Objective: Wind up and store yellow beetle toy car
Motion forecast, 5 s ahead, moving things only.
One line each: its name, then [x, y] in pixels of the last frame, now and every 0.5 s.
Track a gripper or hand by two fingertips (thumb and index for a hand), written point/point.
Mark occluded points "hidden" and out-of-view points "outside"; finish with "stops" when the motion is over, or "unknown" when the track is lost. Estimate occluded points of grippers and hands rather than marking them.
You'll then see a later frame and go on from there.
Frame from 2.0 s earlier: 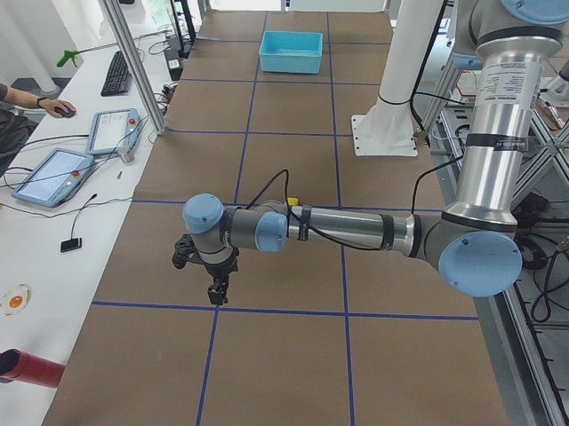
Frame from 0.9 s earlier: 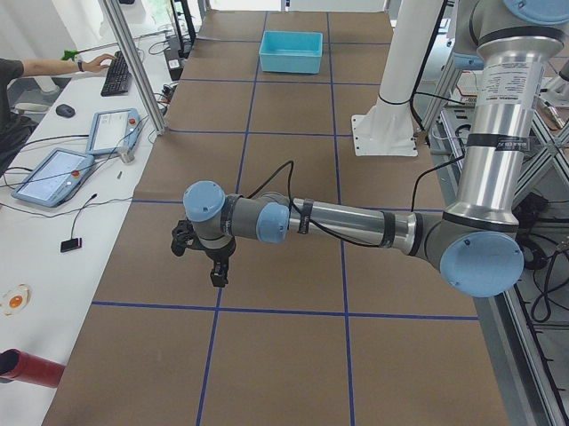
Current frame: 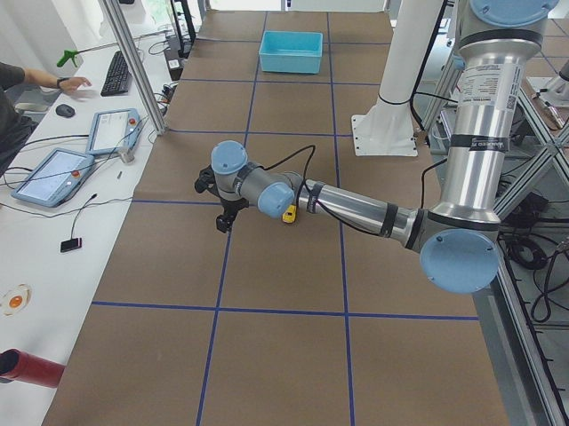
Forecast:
person's hand: [84, 88]/[92, 84] [71, 103]/[81, 99] [60, 116]/[72, 112] [60, 116]/[72, 112] [60, 116]/[72, 112] [60, 116]/[72, 112] [60, 116]/[72, 112] [73, 108]/[84, 101] [90, 96]/[100, 86] [79, 98]/[89, 94] [71, 101]/[82, 101]
robot's left gripper: [228, 230]/[244, 208] [244, 214]/[261, 196] [255, 200]/[277, 187] [252, 203]/[277, 197] [258, 201]/[282, 194] [264, 196]/[288, 191] [274, 198]/[297, 195] [275, 201]/[298, 198] [277, 204]/[298, 202] [280, 207]/[296, 205] [281, 209]/[296, 207]

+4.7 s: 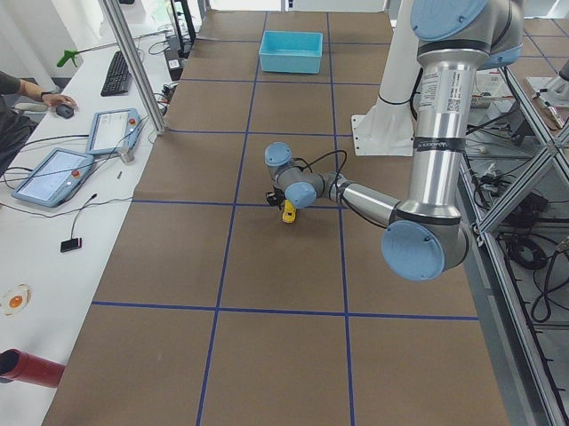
person's hand: [64, 104]/[75, 106] [79, 98]/[89, 96] [90, 94]/[100, 87] [78, 102]/[88, 96] [65, 110]/[77, 105] [58, 115]/[69, 111] [58, 115]/[69, 111] [72, 105]/[83, 99] [91, 92]/[101, 83] [102, 83]/[112, 74] [97, 86]/[107, 79]
robot's left gripper: [281, 209]/[296, 206] [282, 210]/[294, 208] [283, 209]/[294, 208] [282, 199]/[293, 198] [281, 193]/[292, 192] [284, 197]/[295, 196] [287, 201]/[298, 200] [288, 204]/[299, 203] [287, 207]/[298, 206] stops

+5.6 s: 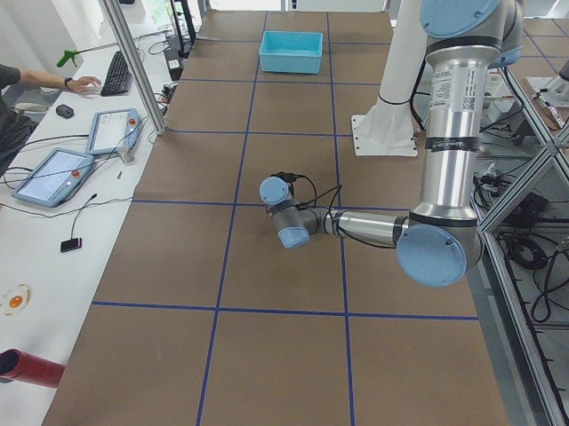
yellow beetle toy car: hidden hidden hidden hidden [291, 225] [290, 230] [290, 231] [290, 227] [290, 224] [294, 187] [299, 145]
person's hand: [92, 90]/[101, 83] [80, 99]/[90, 94] [67, 109]/[78, 104] [58, 116]/[69, 111] [59, 115]/[70, 110] [65, 106]/[76, 106] [63, 102]/[73, 103] [55, 101]/[65, 100] [47, 100]/[56, 97] [39, 112]/[46, 110] [30, 126]/[36, 126]
robot's left gripper: [285, 215]/[296, 214] [283, 218]/[294, 217] [283, 223]/[294, 223] [283, 229]/[294, 229] [282, 236]/[293, 236] [280, 241]/[292, 240] [279, 246]/[291, 246] [279, 250]/[290, 249] [271, 252]/[296, 250] [269, 253]/[294, 251] [261, 256]/[286, 250]

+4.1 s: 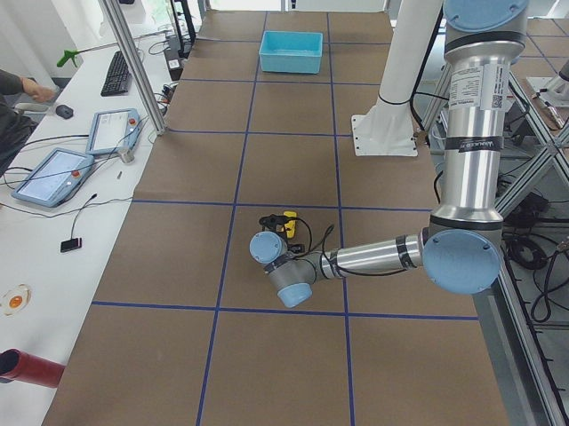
yellow beetle toy car: [290, 224] [295, 182] [299, 140] [304, 98] stops
person's hand: [46, 100]/[55, 97] [38, 114]/[45, 113] [29, 128]/[35, 128] [20, 141]/[25, 144] outside outside outside outside outside outside outside
robot's left gripper: [271, 252]/[296, 251] [268, 253]/[293, 252] [259, 257]/[283, 250] [237, 275]/[260, 257] [223, 295]/[239, 268] [222, 304]/[232, 275] [220, 304]/[231, 274] [222, 305]/[234, 275] [229, 309]/[240, 278] [231, 306]/[242, 276] [233, 305]/[243, 275]
robot's right gripper: [291, 5]/outside [291, 5]/outside [291, 4]/outside [290, 4]/outside [286, 3]/outside [277, 5]/outside [269, 4]/outside [271, 9]/outside [276, 29]/[264, 22] [287, 51]/[270, 47] [299, 65]/[282, 64]

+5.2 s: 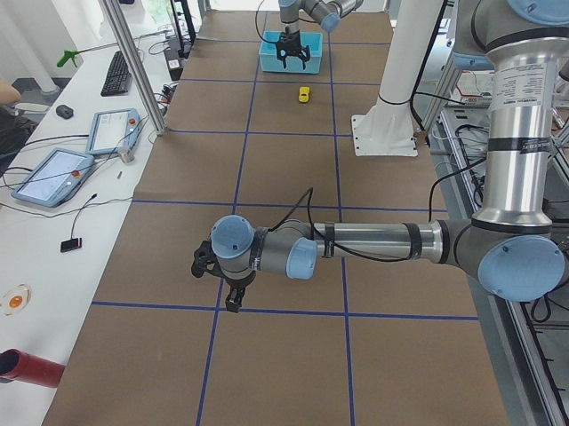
yellow beetle toy car: [304, 94] [304, 94] [304, 94] [304, 94] [304, 94] [304, 92] [299, 74] [294, 56] [290, 42] [288, 49] [287, 53]
robot's right gripper: [302, 68]/[284, 67] [311, 78]/[293, 78] [313, 84]/[295, 83] [313, 87]/[296, 86] [311, 89]/[294, 88] [307, 89]/[295, 88] [297, 79]/[287, 78] [294, 56]/[284, 55] [293, 35]/[285, 33] [293, 35]/[284, 34] [294, 39]/[279, 37]

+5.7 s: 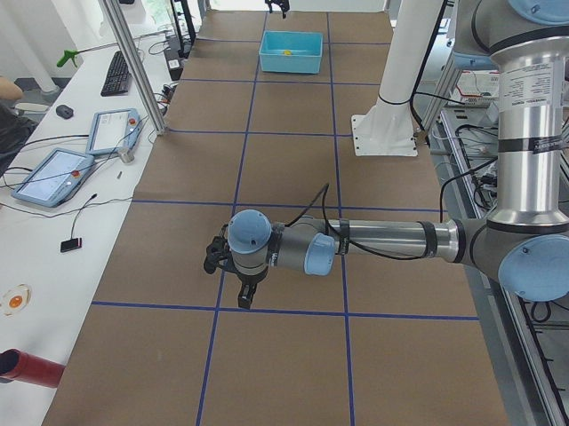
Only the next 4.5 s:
robot's left gripper: [249, 301]/[258, 270] [278, 294]/[286, 263] [279, 290]/[287, 260] [273, 277]/[283, 247] [274, 278]/[284, 248] [273, 279]/[283, 249] [274, 282]/[283, 251] [275, 282]/[284, 252] [275, 282]/[284, 252] [279, 290]/[287, 260]
robot's right gripper: [282, 16]/[269, 11] [276, 1]/outside outside stops

